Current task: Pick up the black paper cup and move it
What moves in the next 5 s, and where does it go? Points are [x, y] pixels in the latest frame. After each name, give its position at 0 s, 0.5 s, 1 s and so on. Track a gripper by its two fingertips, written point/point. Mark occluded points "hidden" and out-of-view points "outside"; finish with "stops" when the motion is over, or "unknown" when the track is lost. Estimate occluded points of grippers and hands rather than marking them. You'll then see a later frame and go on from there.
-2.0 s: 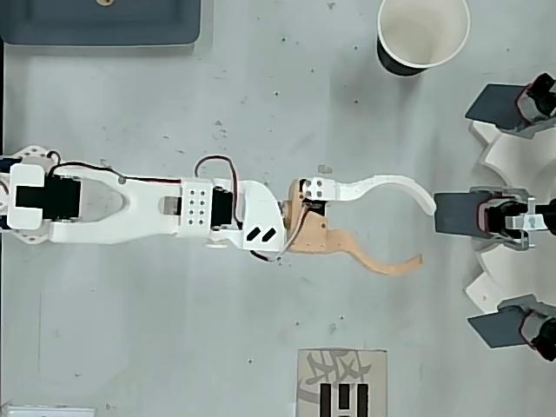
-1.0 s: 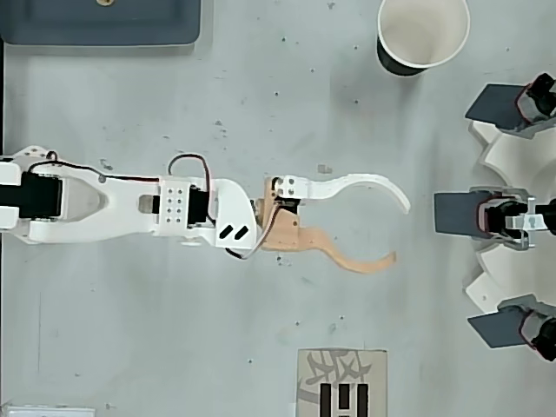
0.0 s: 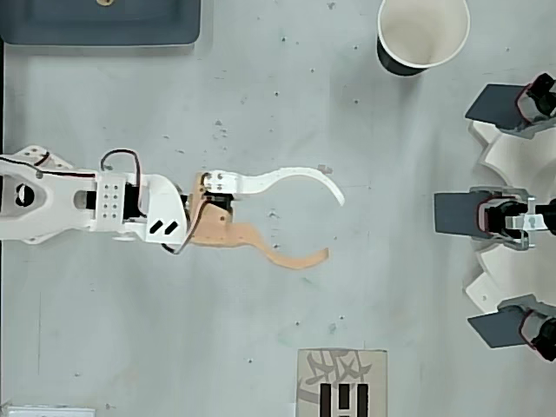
gripper: [305, 221]/[306, 207] [274, 205]/[274, 189] [282, 161]/[277, 124] [310, 128]/[296, 70] [344, 108]/[324, 40] [382, 93]/[360, 23] [417, 77]/[395, 7] [424, 57]/outside [423, 50]/outside [427, 47]/[410, 1] [429, 47]/[416, 12]

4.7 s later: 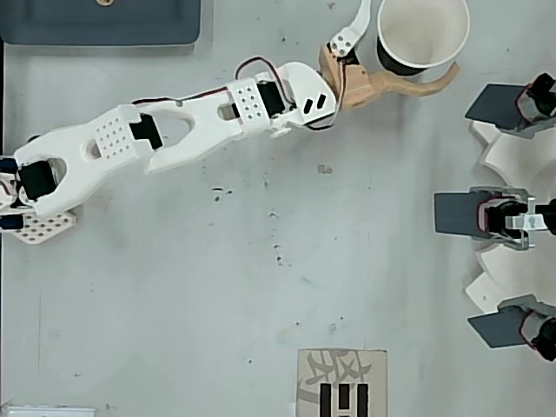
black paper cup: [420, 29] [421, 31] [422, 33] [418, 38] [414, 43] [389, 67] [353, 85] [318, 119] [322, 146] [327, 173] [331, 200]
gripper: [428, 47]/[413, 6] [429, 47]/[417, 16] [429, 47]/[421, 26] [427, 48]/[424, 38] [415, 49]/[411, 39] [390, 73]/[387, 63] [355, 98]/[352, 88] [324, 130]/[322, 120] [299, 162]/[298, 152] [295, 204]/[295, 193] [333, 209]/[333, 198]

